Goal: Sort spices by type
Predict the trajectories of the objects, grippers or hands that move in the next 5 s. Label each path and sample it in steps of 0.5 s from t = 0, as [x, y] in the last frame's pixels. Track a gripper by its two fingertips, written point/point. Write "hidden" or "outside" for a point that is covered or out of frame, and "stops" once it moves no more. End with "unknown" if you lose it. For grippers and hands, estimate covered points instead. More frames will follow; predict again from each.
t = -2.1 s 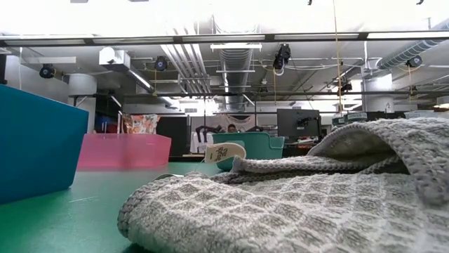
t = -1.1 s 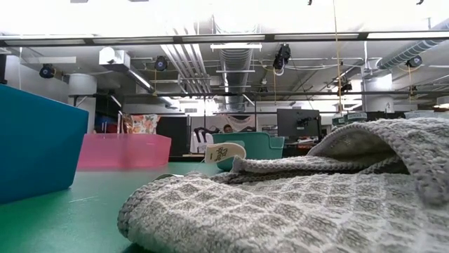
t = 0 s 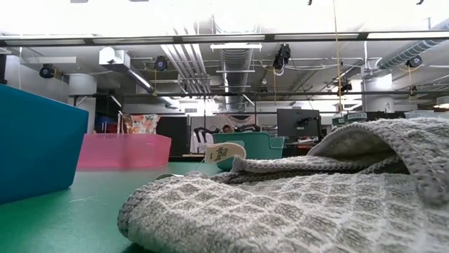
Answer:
robot's right gripper: outside outside outside outside outside outside outside outside outside/[333, 22] [349, 34]/[363, 58] [353, 103]/[382, 117]

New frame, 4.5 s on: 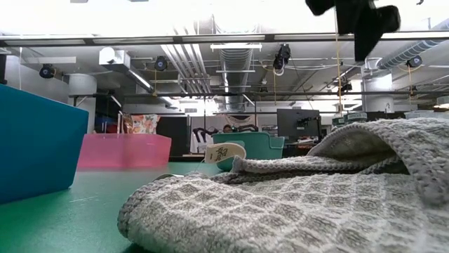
small spice jar with white label: hidden hidden hidden hidden [296, 93] [275, 105] [253, 117] [252, 133] [253, 141] hidden hidden
robot's right gripper: [349, 34]/[363, 58] [353, 103]/[382, 117] [354, 153]/[386, 160] [357, 150]/[375, 154] [271, 81]/[285, 90] [242, 93]/[254, 99] [243, 117]/[255, 120] [247, 137]/[259, 138] [245, 147]/[260, 148] [246, 130]/[267, 134] [252, 51]/[270, 65]

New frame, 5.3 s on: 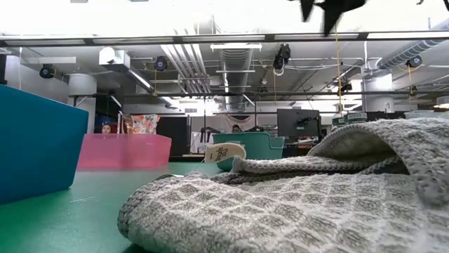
robot's right gripper: [306, 23]/[324, 36] [417, 114]/[439, 112] outside outside outside outside outside outside outside outside outside

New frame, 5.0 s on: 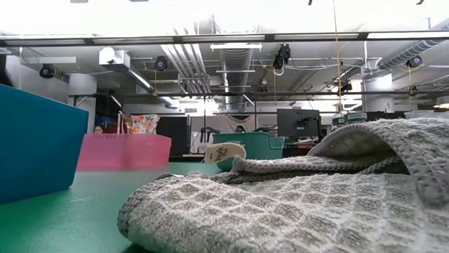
orange spice packet: hidden hidden hidden hidden hidden [96, 116] [91, 132] [91, 138] [91, 138] [92, 142] hidden
robot's left gripper: outside outside outside [107, 38]/[107, 38] [107, 67]/[107, 67] [104, 109]/[104, 109] [102, 122]/[102, 122] [97, 128]/[97, 128] [96, 128]/[100, 128] [84, 123]/[95, 124] [94, 101]/[105, 101]

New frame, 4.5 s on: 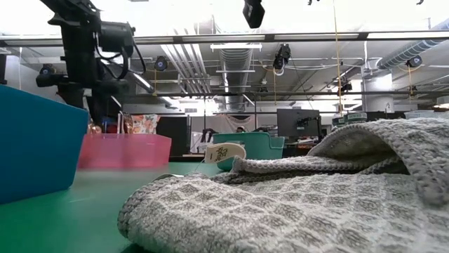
robot's left gripper: [84, 123]/[95, 124] [94, 101]/[105, 101] [94, 86]/[105, 85] [120, 30]/[128, 22] outside outside [120, 6]/outside [106, 43]/[107, 34] [112, 72]/[115, 65] stops
robot's right gripper: outside outside outside outside outside outside outside outside [342, 25]/[338, 29] [354, 16]/[351, 20] [344, 37]/[342, 41]

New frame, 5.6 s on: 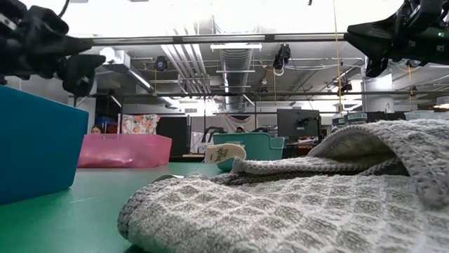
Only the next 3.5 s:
robot's left gripper: [103, 52]/[91, 40] [97, 51]/[81, 43] stops

